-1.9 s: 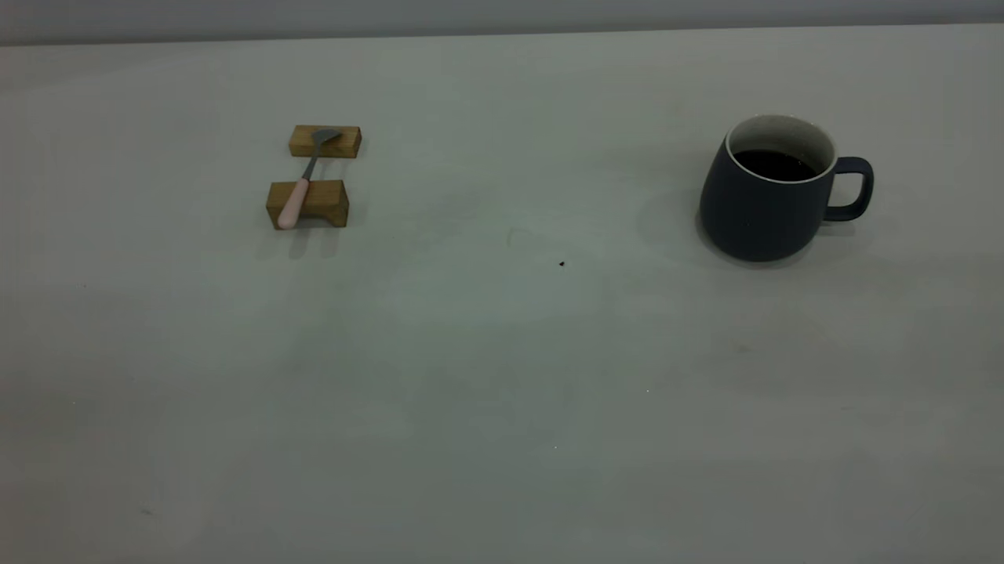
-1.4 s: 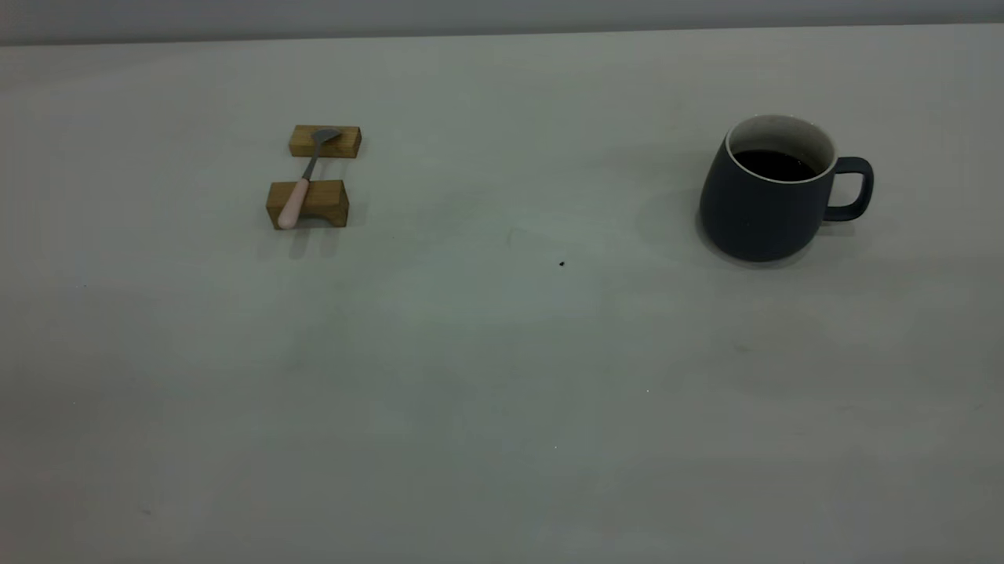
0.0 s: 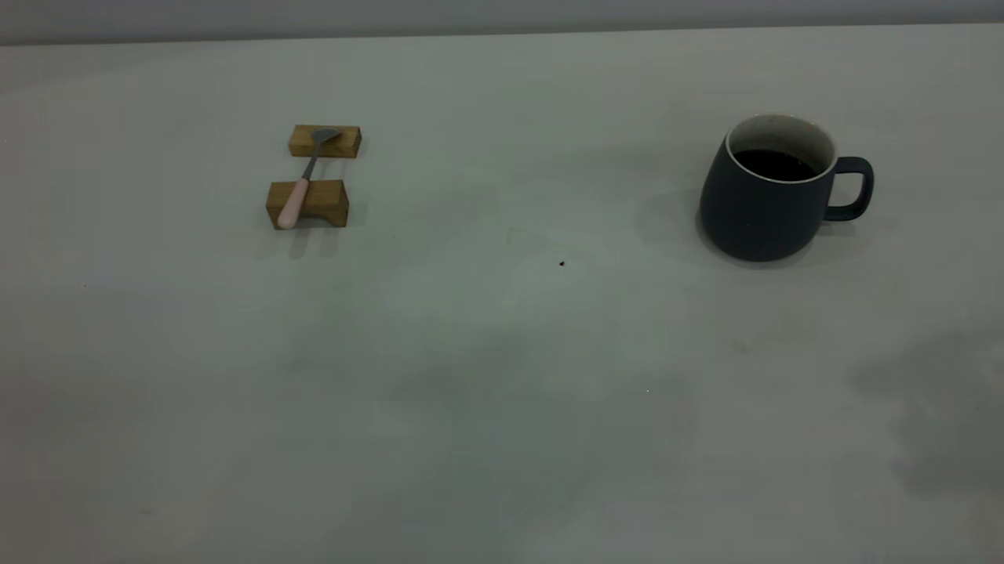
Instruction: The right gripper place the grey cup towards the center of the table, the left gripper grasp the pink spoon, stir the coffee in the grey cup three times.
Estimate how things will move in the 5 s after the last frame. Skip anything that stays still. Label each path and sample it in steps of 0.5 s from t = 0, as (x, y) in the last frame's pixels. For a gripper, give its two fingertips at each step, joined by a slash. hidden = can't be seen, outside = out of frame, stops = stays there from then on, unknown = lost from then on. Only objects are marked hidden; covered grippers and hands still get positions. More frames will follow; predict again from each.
dark grey cup: (775, 188) (775, 188) (775, 188) (775, 188) (751, 187) (674, 198) (595, 217) (561, 214) (541, 213) stops
robot's right gripper: outside (946, 147)/(998, 90) (875, 209)/(894, 153) (860, 209)/(868, 155) (834, 208)/(837, 185) (740, 224)/(743, 209) (638, 247)/(643, 232) (595, 243)/(607, 223) (603, 229)/(638, 169) outside outside

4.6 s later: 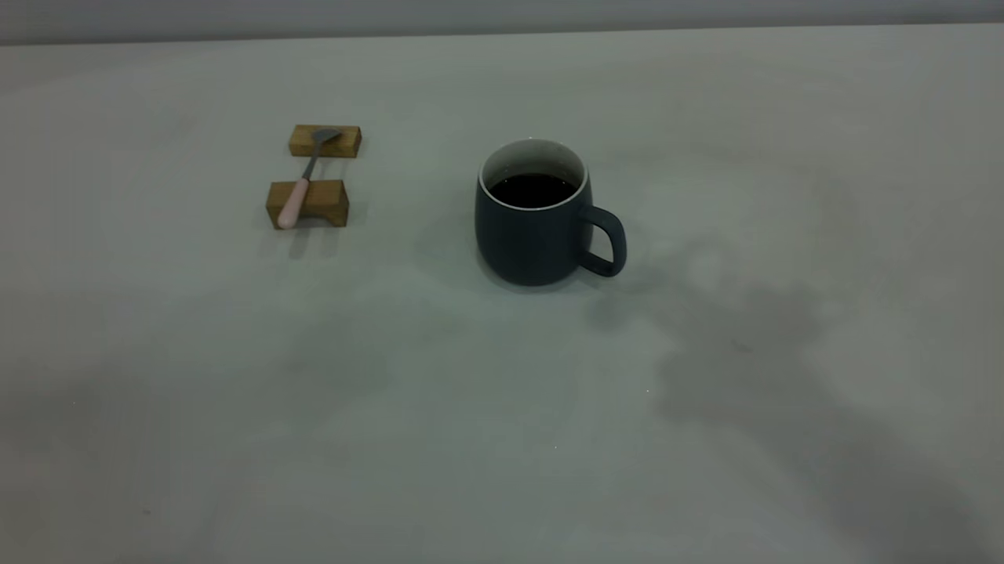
robot's left gripper: outside outside outside outside outside outside outside outside outside outside (78, 119)/(175, 114)

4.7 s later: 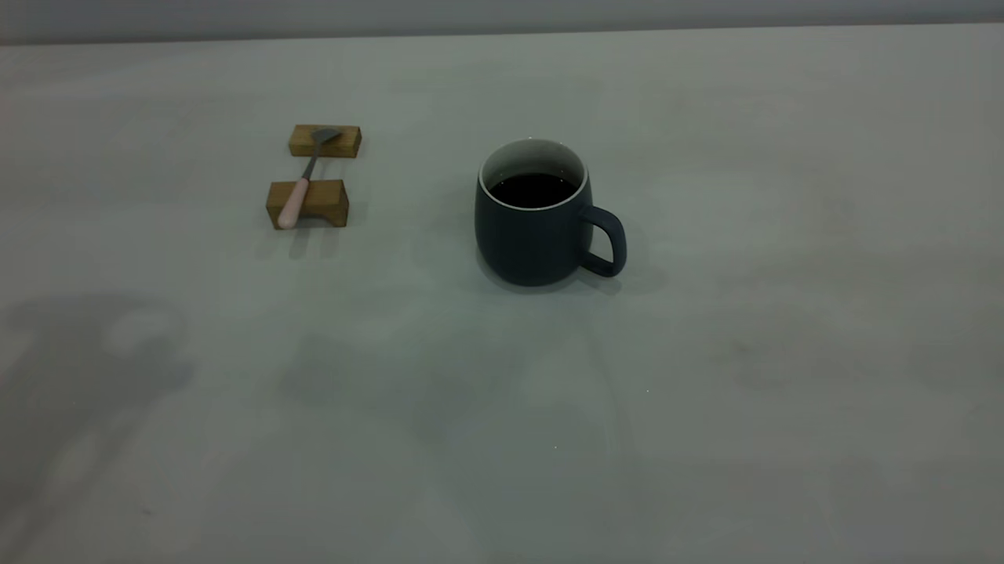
pink-handled spoon: (308, 179) (308, 179) (308, 179) (309, 158) (349, 87) (447, 49) (511, 122) (550, 152) (553, 154) (550, 163) (563, 169)
robot's left gripper: outside (167, 173)/(253, 173) (253, 220)/(322, 222) (293, 239)/(320, 240) (333, 101)/(351, 93) outside (593, 72)/(598, 62) (595, 113)/(601, 99) (631, 118)/(635, 107) (590, 116)/(597, 105) (625, 131)/(630, 122)

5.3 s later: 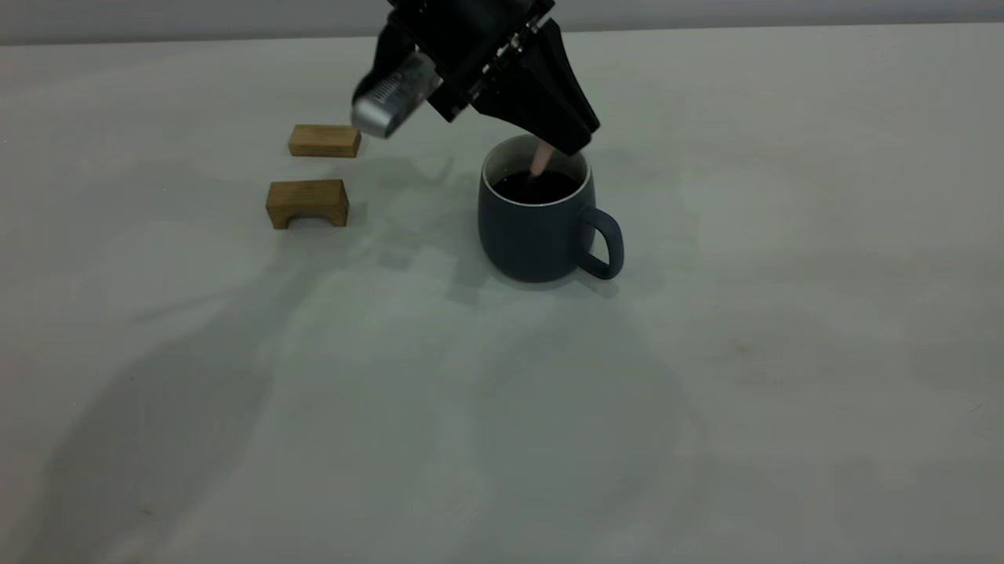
pink-handled spoon: (529, 185) (565, 153) (562, 169) (539, 170) (557, 184) (557, 196) stops
robot's left gripper: (582, 159)/(588, 151) (614, 120)/(621, 109) (620, 134)/(626, 125) (585, 140)/(592, 130) (619, 178)/(628, 169) (567, 192)/(601, 161) outside outside outside outside outside

